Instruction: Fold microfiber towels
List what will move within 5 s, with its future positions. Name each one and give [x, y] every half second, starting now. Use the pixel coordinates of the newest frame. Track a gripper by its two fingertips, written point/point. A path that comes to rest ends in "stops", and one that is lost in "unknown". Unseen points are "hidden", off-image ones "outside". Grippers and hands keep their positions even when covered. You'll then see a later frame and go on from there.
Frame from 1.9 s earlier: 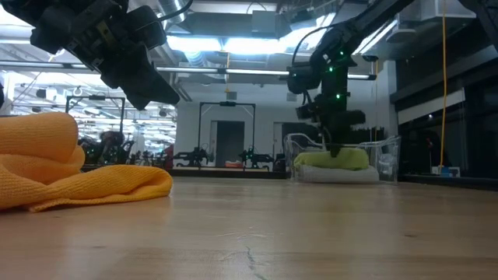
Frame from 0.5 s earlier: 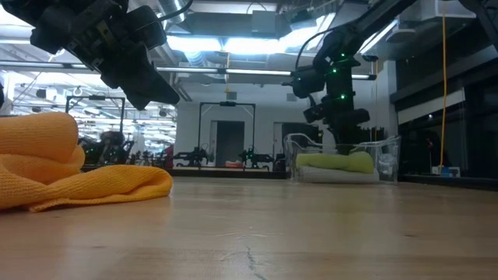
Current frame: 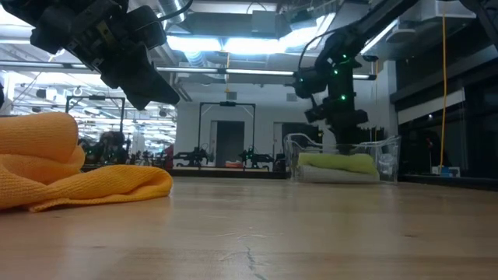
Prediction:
robot's right gripper: [346, 158]/[344, 157] [314, 155]/[314, 154] [315, 158]/[315, 158] [317, 162]/[317, 162] [317, 162]/[316, 162] [316, 162]/[316, 162] [289, 86]/[290, 89] [253, 72]/[251, 79] [242, 74]/[238, 83] stops

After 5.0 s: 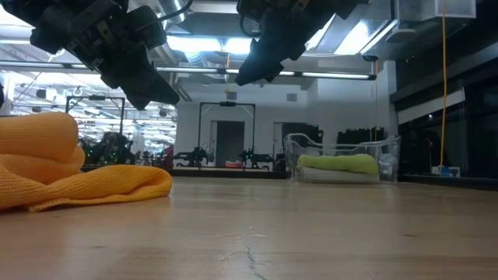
robot's right gripper: [241, 72]/[237, 81] [241, 72]/[237, 81] [241, 72]/[237, 81] [241, 72]/[237, 81] [241, 72]/[237, 81] [241, 72]/[237, 81] [231, 86]/[230, 93] [222, 113]/[222, 118] [213, 105]/[213, 111] [219, 110]/[221, 117] [213, 102]/[212, 108]

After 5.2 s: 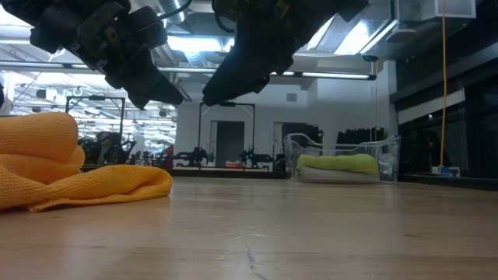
orange microfiber towel: [59, 168] [59, 168] [59, 168] [59, 168] [58, 167] [58, 166] [109, 170] [160, 175] [196, 161] [232, 147] [261, 138]
robot's left gripper: [181, 102]/[181, 101] [176, 104]/[176, 103] [168, 113]/[168, 113] [168, 114]/[168, 113] [172, 114]/[171, 113] [171, 114]/[171, 114] [171, 114]/[171, 114] [172, 113]/[172, 112] [174, 115]/[173, 115] [173, 138]/[173, 138] [181, 128]/[181, 127]
robot's right gripper: [205, 94]/[205, 101] [207, 95]/[208, 104] [167, 160]/[173, 164] [164, 162]/[173, 164] [156, 187]/[166, 187] [147, 173]/[157, 175] [167, 189]/[167, 189] [276, 172]/[276, 172] [270, 70]/[271, 70] [257, 23]/[258, 22] [302, 11]/[305, 17]

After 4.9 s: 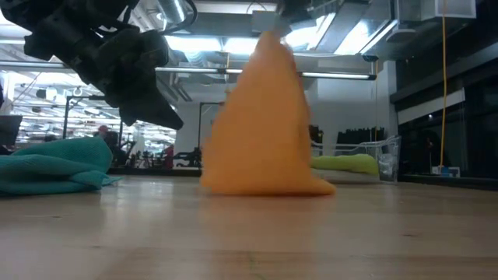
orange microfiber towel: [261, 135] [263, 147] [265, 156] [265, 157] [265, 158] [268, 157] [271, 149] [274, 136] [275, 133] stops
robot's left gripper: [181, 128]/[181, 127] [181, 128]/[181, 127] [181, 128]/[181, 127] [181, 128]/[181, 127] [181, 128]/[181, 127] [181, 128]/[181, 127] [181, 128]/[181, 127] [215, 28]/[213, 23] [278, 18]/outside [298, 52]/[297, 36] [304, 36]/[306, 23]
robot's right gripper: [286, 17]/[290, 17] [328, 24]/[327, 30] [361, 135]/[354, 126] [310, 156]/[307, 146] [301, 172]/[300, 161] [301, 169]/[301, 158] [312, 115]/[312, 115] [289, 31]/[289, 31] [293, 36]/[293, 36] [309, 43]/[309, 43] [317, 49]/[317, 49]

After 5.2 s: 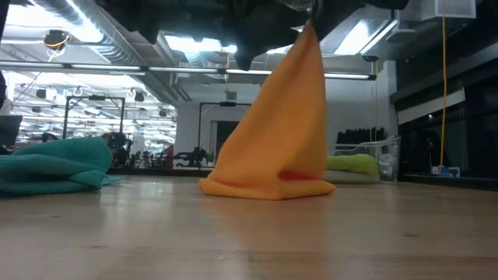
orange microfiber towel: [279, 134] [271, 128] [249, 113] [273, 140] [274, 132] [282, 125] [294, 121] [306, 117] [301, 116] [298, 118] [305, 119]
robot's left gripper: [304, 35]/[306, 21] [294, 61]/[293, 47] [269, 14]/outside [258, 85]/[264, 82] [246, 121]/[252, 119] [264, 114]/[269, 108] outside [278, 5]/outside outside outside outside
robot's right gripper: [311, 46]/[311, 46] [301, 40]/[301, 40] [306, 45]/[306, 45] [320, 50]/[320, 50] [297, 16]/[297, 16] outside outside [315, 0]/[315, 0] outside [289, 12]/[289, 12] [302, 19]/[302, 19]

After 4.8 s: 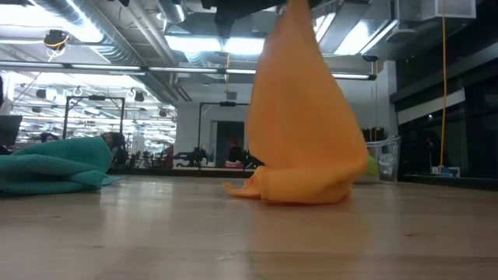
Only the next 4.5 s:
orange microfiber towel: [302, 121] [302, 118] [292, 115] [279, 107] [274, 101] [266, 104] [238, 96] [231, 100] [220, 108] [223, 166]
robot's left gripper: outside outside outside outside outside [267, 23]/[267, 23] [236, 2]/[236, 2] [223, 30]/[223, 30] [184, 60]/[184, 60] [147, 58]/[141, 43]
robot's right gripper: [298, 17]/[298, 17] [290, 12]/[290, 12] outside [285, 18]/[285, 18] [286, 22]/[286, 22] [296, 18]/[296, 18] outside [301, 40]/[301, 40] [349, 38]/[349, 38] [400, 27]/[381, 38]

